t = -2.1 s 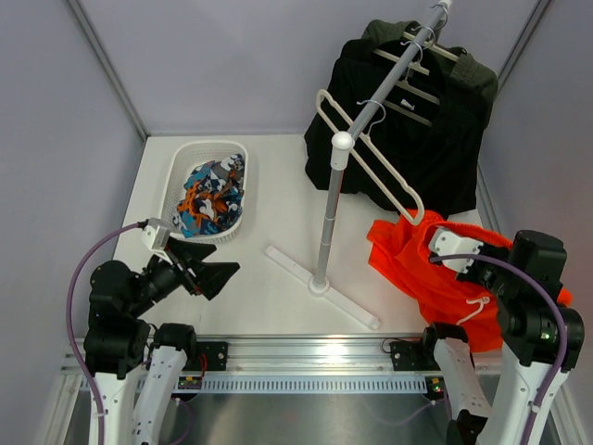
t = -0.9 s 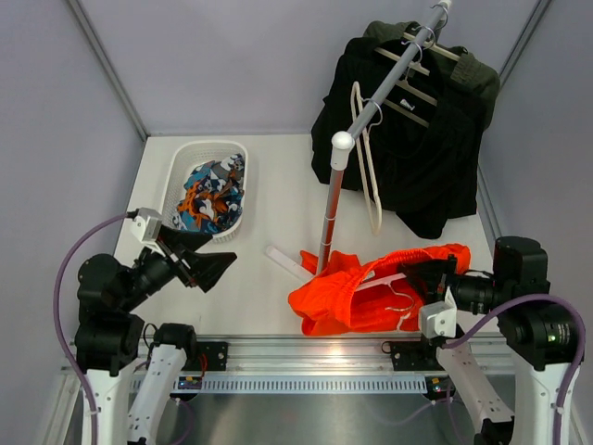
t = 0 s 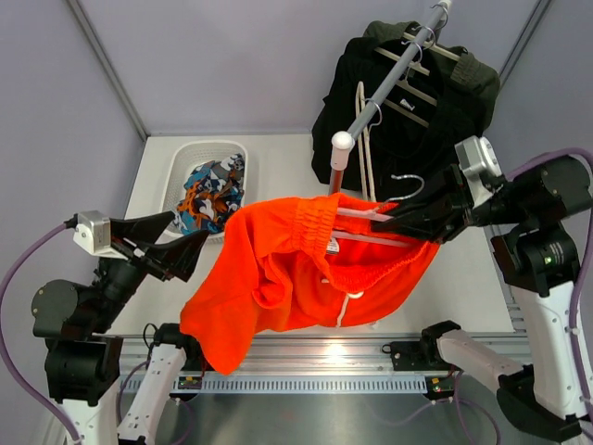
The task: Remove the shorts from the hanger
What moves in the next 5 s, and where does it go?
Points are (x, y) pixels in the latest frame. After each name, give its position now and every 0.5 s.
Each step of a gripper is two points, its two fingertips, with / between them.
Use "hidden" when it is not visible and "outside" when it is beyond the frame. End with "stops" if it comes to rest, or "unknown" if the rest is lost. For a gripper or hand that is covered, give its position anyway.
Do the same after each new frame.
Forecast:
orange shorts: (301, 269) (282, 225) (278, 204) (263, 215) (258, 215) (260, 214) (266, 216) (270, 220) (266, 222) (267, 227) (272, 236)
pink hanger: (347, 224) (301, 168) (278, 173) (253, 175) (247, 173) (251, 172) (257, 177) (259, 185) (252, 187) (251, 193) (256, 187)
robot's left gripper: (173, 212)/(205, 228) (107, 222)/(148, 229) (151, 198)/(182, 203) (162, 190)/(192, 193) (181, 182)/(208, 181) (202, 170)/(222, 169) (196, 155)/(197, 155) (175, 157)/(175, 157) (163, 151)/(163, 151) (156, 157)/(156, 157) (174, 172)/(174, 172)
robot's right gripper: (371, 222)/(371, 220) (320, 174)/(321, 172) (296, 180)/(296, 178) (271, 182)/(272, 180) (266, 180)/(266, 179) (266, 179)/(267, 178) (276, 187)/(277, 185) (284, 196)/(285, 195) (280, 203)/(281, 201) (280, 207)/(280, 206) (292, 208)/(293, 207)

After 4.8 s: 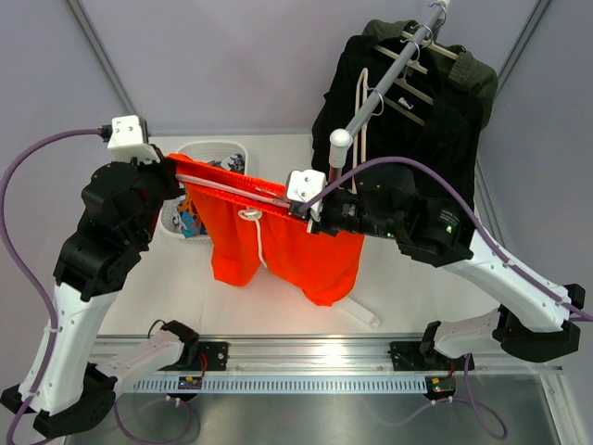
orange shorts: (272, 230) (272, 245) (281, 252) (289, 260) (290, 261) (290, 261) (290, 261) (289, 263) (285, 268) (282, 281) (283, 283)
pink hanger: (259, 197) (252, 173) (248, 170) (243, 167) (241, 170) (240, 170) (241, 172) (237, 174) (211, 185) (203, 174) (214, 191)
robot's left gripper: (169, 158)/(169, 158) (184, 196)/(184, 196) (195, 190)/(225, 192) (206, 199)/(232, 208) (222, 170)/(237, 169) (245, 151)/(251, 147) (251, 147)/(252, 146) (246, 147)/(247, 146) (220, 159)/(222, 159) (217, 151)/(220, 150) (218, 166)/(220, 165)
robot's right gripper: (289, 209)/(290, 208) (291, 193)/(291, 191) (274, 190)/(275, 189) (272, 183)/(273, 182) (270, 184)/(271, 183) (269, 186)/(270, 184) (270, 187)/(272, 184) (280, 213)/(291, 178) (316, 268)/(311, 232) (316, 269)/(310, 233) (315, 269)/(313, 238)

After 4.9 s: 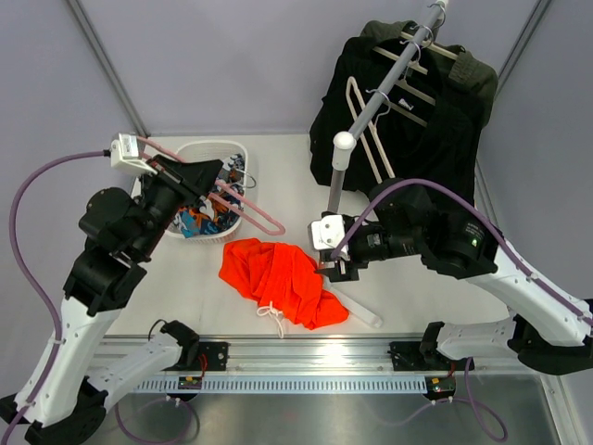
pink hanger: (209, 186) (243, 219) (247, 219) (246, 218) (246, 209) (254, 198) (312, 172) (399, 136) (454, 130) (439, 172) (414, 162)
robot's left gripper: (217, 161)/(219, 160) (247, 191)/(248, 189) (250, 189)/(251, 187) (246, 190)/(247, 180) (225, 192)/(226, 183) (221, 215)/(228, 220) (227, 230)/(233, 253) (231, 223)/(253, 230) (230, 227)/(253, 235) stops
robot's right gripper: (315, 270)/(312, 239) (286, 255)/(292, 218) (274, 233)/(276, 226) (278, 226)/(278, 226) (278, 220)/(278, 220) (289, 204)/(289, 204) (381, 173)/(381, 173) (500, 132)/(500, 132) (472, 167)/(472, 167) (459, 199)/(459, 199) (434, 181)/(434, 181)

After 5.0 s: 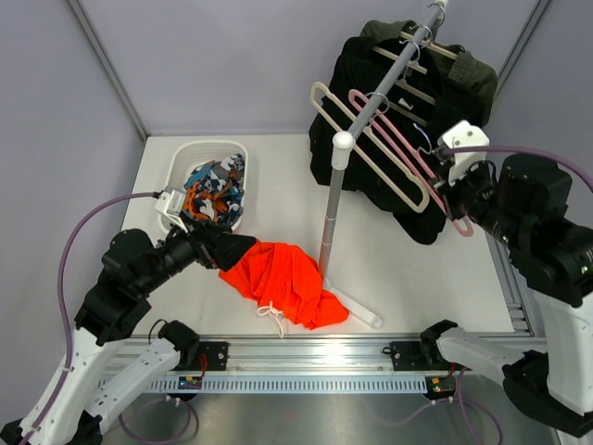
orange shorts: (283, 283) (283, 283) (283, 283) (283, 283) (283, 283) (284, 284) (283, 275) (279, 259) (251, 203) (208, 134) (194, 143)
pink hanger: (412, 161) (400, 141) (388, 120) (383, 117) (389, 128) (385, 132) (379, 130) (382, 128) stops
robot's left gripper: (232, 228)/(255, 237) (232, 230)/(253, 240) (233, 229)/(254, 239) (236, 233)/(258, 243) (250, 244)/(272, 249) (264, 266)/(295, 266) (274, 275)/(298, 277) (272, 262)/(274, 262) (215, 152)/(217, 152) (166, 85)/(169, 84) (149, 87)/(152, 85)
robot's right gripper: (432, 178)/(432, 178) (427, 157)/(427, 157) (413, 132)/(413, 132) (399, 123)/(399, 123) (391, 142)/(412, 122) (440, 167)/(482, 145) (428, 203)/(465, 182) (417, 228)/(451, 205) (410, 234)/(444, 212) (405, 236)/(436, 216) (401, 238)/(431, 219)

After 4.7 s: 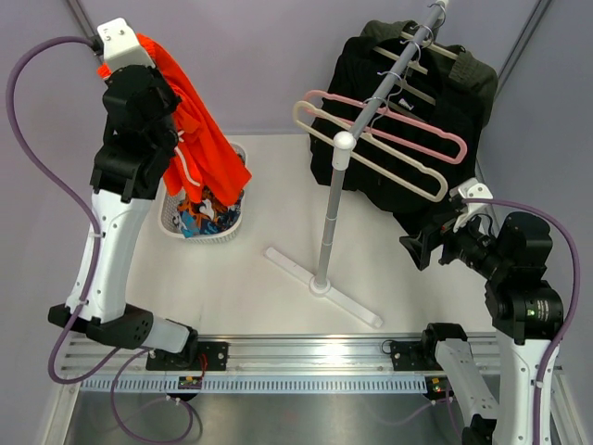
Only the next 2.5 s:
orange shorts: (185, 125) (202, 159) (214, 192) (211, 197) stops
robot's left gripper: (146, 76)/(148, 75) (182, 127)/(185, 126) (196, 179)/(199, 178) (192, 199)/(195, 197) (175, 193)/(202, 178) (196, 182)/(225, 177)
robot's right gripper: (402, 237)/(433, 217) (401, 241)/(431, 222) (400, 244)/(431, 225) stops

